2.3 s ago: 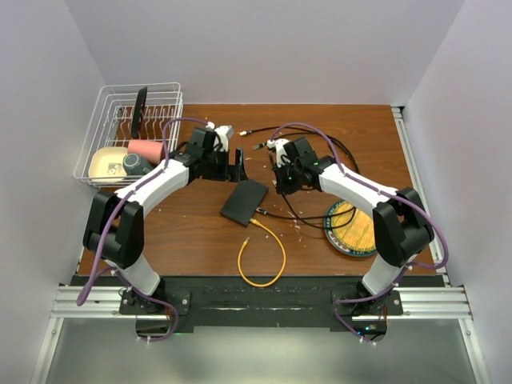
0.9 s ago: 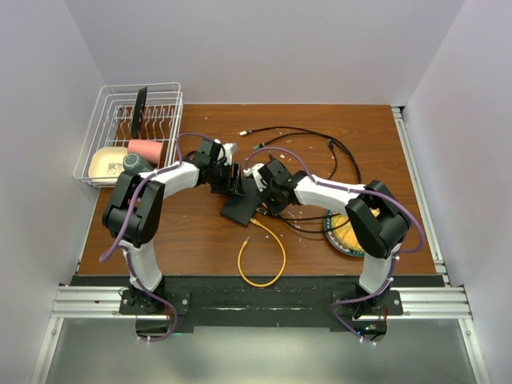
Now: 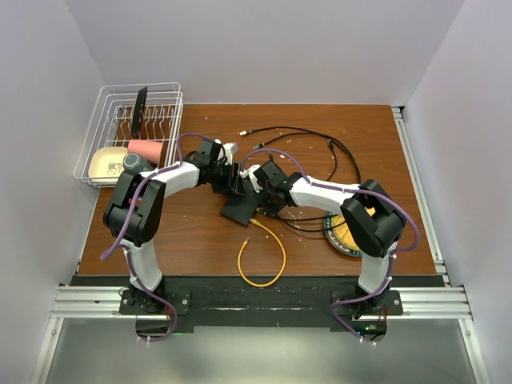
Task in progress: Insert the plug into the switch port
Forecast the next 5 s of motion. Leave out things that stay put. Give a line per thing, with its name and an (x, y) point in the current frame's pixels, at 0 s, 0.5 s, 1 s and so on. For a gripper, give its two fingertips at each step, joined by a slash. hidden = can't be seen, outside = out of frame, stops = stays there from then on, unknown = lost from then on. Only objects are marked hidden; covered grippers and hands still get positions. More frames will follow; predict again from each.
yellow ethernet cable: (262, 254) (262, 254) (261, 254) (261, 254) (259, 254) (257, 254) (255, 254) (250, 254) stops

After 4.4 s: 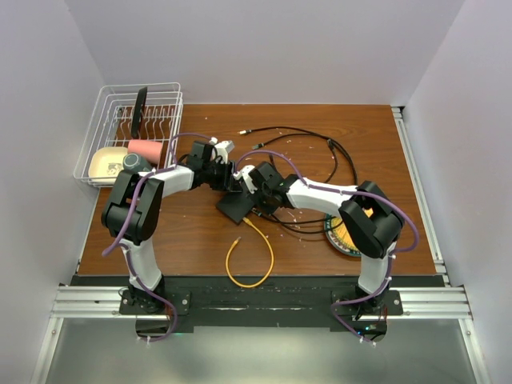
yellow ethernet cable: (250, 254) (250, 254) (250, 254) (261, 257) stops
short black cable: (304, 168) (304, 168) (304, 168) (304, 168) (304, 168) (304, 168) (304, 168) (304, 168) (304, 167) (300, 166) (293, 177)
robot's left gripper: (236, 191)/(244, 192) (237, 191)/(244, 193) (235, 192)/(242, 194) (223, 202)/(231, 201) (206, 186)/(229, 184) (204, 174)/(227, 173) (205, 174)/(228, 173) (206, 174)/(228, 174) (205, 175)/(228, 174) (208, 169)/(230, 167) (237, 153)/(254, 149)
robot's right gripper: (263, 208)/(263, 208) (262, 208)/(263, 207) (262, 208)/(262, 207) (244, 197)/(251, 190) (247, 171)/(268, 157) (263, 144)/(286, 138) (264, 157)/(281, 153) (271, 162)/(280, 160) (274, 164)/(274, 164) (272, 155)/(273, 155) (271, 170)/(272, 170)

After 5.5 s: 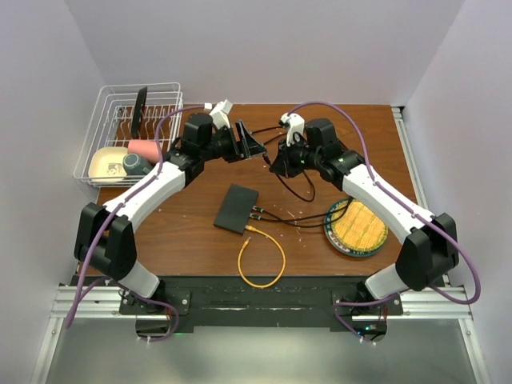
short black cable: (291, 178) (290, 178) (285, 175) (285, 168) (291, 170) (291, 172) (293, 174) (297, 177) (307, 180) (316, 178) (318, 183)
robot's left gripper: (254, 153)/(265, 150) (266, 153)/(267, 153) (265, 150)/(266, 150) (264, 141)/(264, 141) (268, 140)/(268, 141) (268, 141)/(269, 141) (268, 141)/(269, 141) (257, 133)/(270, 138) (233, 136)/(255, 137) (230, 139)/(252, 140) (228, 141)/(250, 141)
robot's right gripper: (271, 168)/(272, 168) (270, 170)/(271, 170) (268, 163)/(279, 157) (276, 148)/(280, 145) (273, 148)/(274, 146) (267, 152)/(267, 150) (267, 154)/(267, 154) (268, 157)/(268, 157) (273, 166)/(273, 166) (291, 159)/(292, 159) (291, 164)/(291, 163)

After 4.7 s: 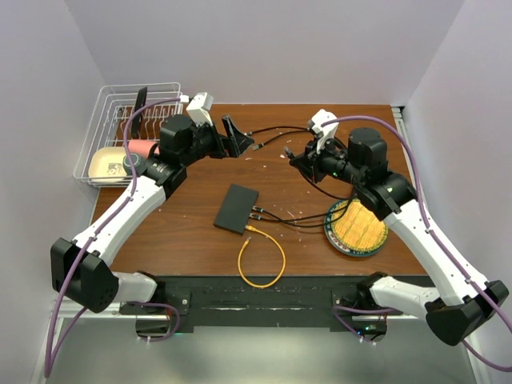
short black cable: (320, 178) (317, 188) (313, 195) (308, 197) (304, 194) (299, 194) stops
robot's left gripper: (230, 139)/(252, 140) (224, 147)/(246, 146) (221, 172)/(240, 170) (219, 185)/(237, 184) (225, 194)/(238, 193) (231, 194)/(242, 194) stops
robot's right gripper: (292, 160)/(293, 159) (287, 175)/(287, 174) (278, 199)/(279, 199) (273, 206)/(274, 205) (272, 206)/(273, 205) (270, 211)/(270, 210) stops

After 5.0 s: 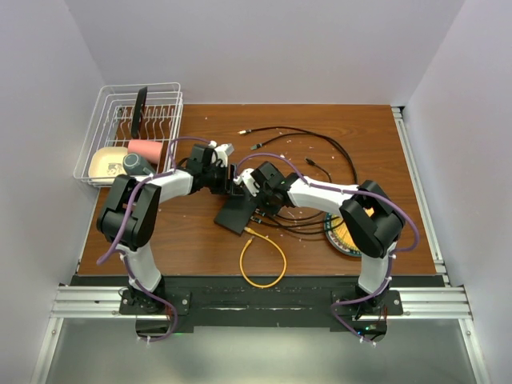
short black cable: (298, 194) (298, 194) (299, 194) (299, 194) (299, 194) (299, 194) (299, 194) (299, 193) (298, 189) (296, 184) (295, 181)
robot's left gripper: (234, 193)/(245, 193) (237, 190)/(248, 192) (239, 192)/(248, 193) (241, 192)/(248, 194) (242, 192)/(249, 194) (244, 191)/(251, 193) (245, 191)/(252, 193) (246, 191)/(253, 192) (234, 189)/(243, 189) (223, 188)/(240, 186) (195, 151)/(221, 150)
robot's right gripper: (268, 211)/(268, 210) (268, 210)/(269, 209) (270, 209)/(270, 208) (269, 208)/(270, 208) (269, 208)/(270, 208) (269, 208)/(270, 207) (271, 208)/(271, 207) (271, 208)/(272, 207) (264, 198)/(265, 198) (241, 179)/(255, 166) (260, 152)/(288, 136)

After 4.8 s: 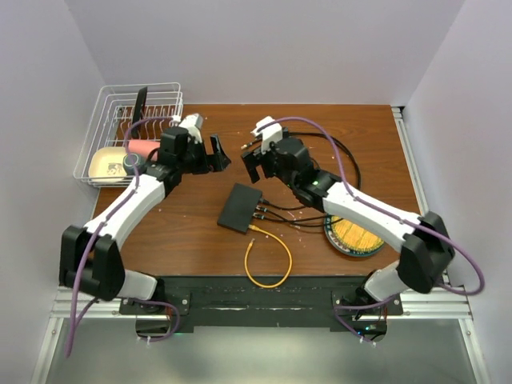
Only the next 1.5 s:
robot's left gripper: (206, 164)/(229, 161) (182, 143)/(210, 144) (169, 152)/(198, 151) (164, 156)/(193, 153)
robot's right gripper: (247, 163)/(272, 146) (283, 147)/(316, 135) (296, 163)/(329, 155) (290, 174)/(320, 162)

